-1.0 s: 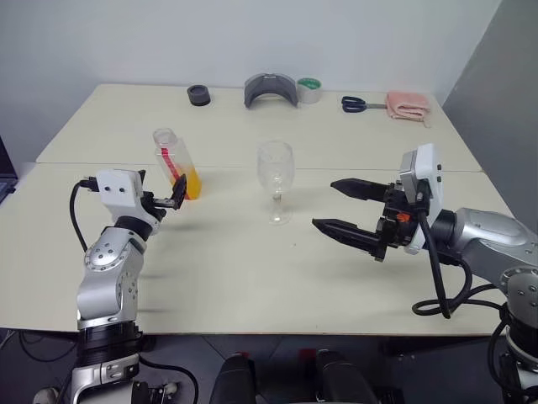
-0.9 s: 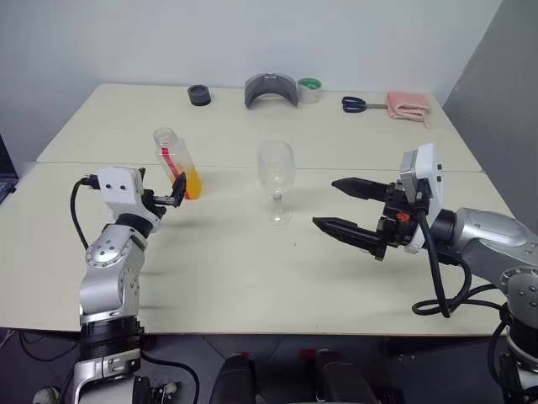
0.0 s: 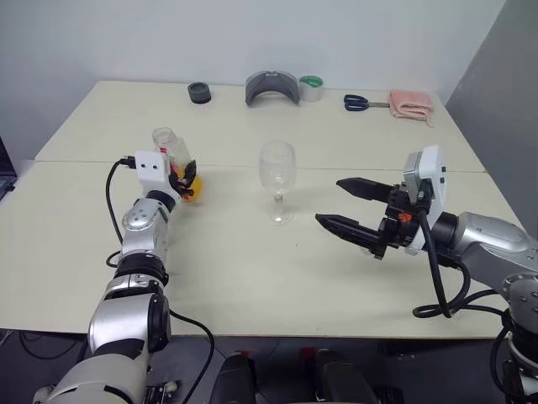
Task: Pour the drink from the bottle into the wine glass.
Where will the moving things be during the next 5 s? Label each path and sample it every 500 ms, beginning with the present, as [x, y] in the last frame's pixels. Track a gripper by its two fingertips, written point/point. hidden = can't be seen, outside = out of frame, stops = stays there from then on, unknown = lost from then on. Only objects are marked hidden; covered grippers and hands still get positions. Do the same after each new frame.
clear plastic bottle of orange drink: [177, 165] [196, 158] [235, 125] [244, 125] [249, 127] [250, 125] [250, 121] [249, 117] [248, 110] [248, 104] [208, 107]
left gripper: [166, 158]/[194, 160] [182, 149]/[211, 155] [231, 109]/[241, 133] [250, 107]/[246, 135] [252, 104]/[245, 132] [255, 102]/[245, 129] [253, 96]/[240, 124] [250, 92]/[237, 119] [250, 85]/[239, 114] [249, 79]/[241, 108] [200, 92]/[216, 109]
right gripper: [336, 183]/[315, 216] [340, 168]/[317, 201] [340, 153]/[314, 185] [339, 151]/[313, 183] [338, 152]/[312, 183] [337, 153]/[310, 183] [333, 155]/[306, 185] [332, 153]/[304, 183] [332, 151]/[304, 181] [331, 150]/[304, 179] [330, 165]/[306, 198]

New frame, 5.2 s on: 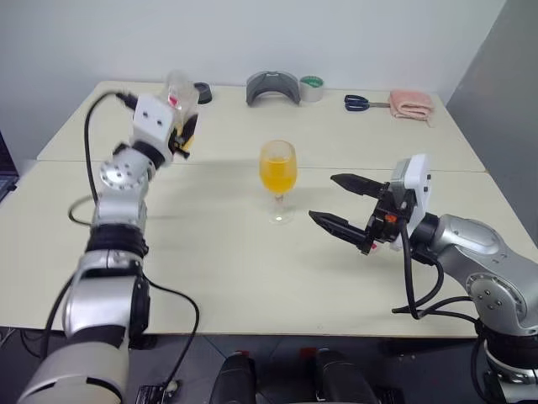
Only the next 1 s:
clear plastic bottle of orange drink: [181, 112] [177, 145] [174, 172]
left gripper: [166, 106]/[198, 114] [162, 139]/[198, 143] [155, 167]/[202, 168]
right gripper: [330, 177]/[308, 212] [332, 199]/[313, 236] [333, 214]/[316, 253]

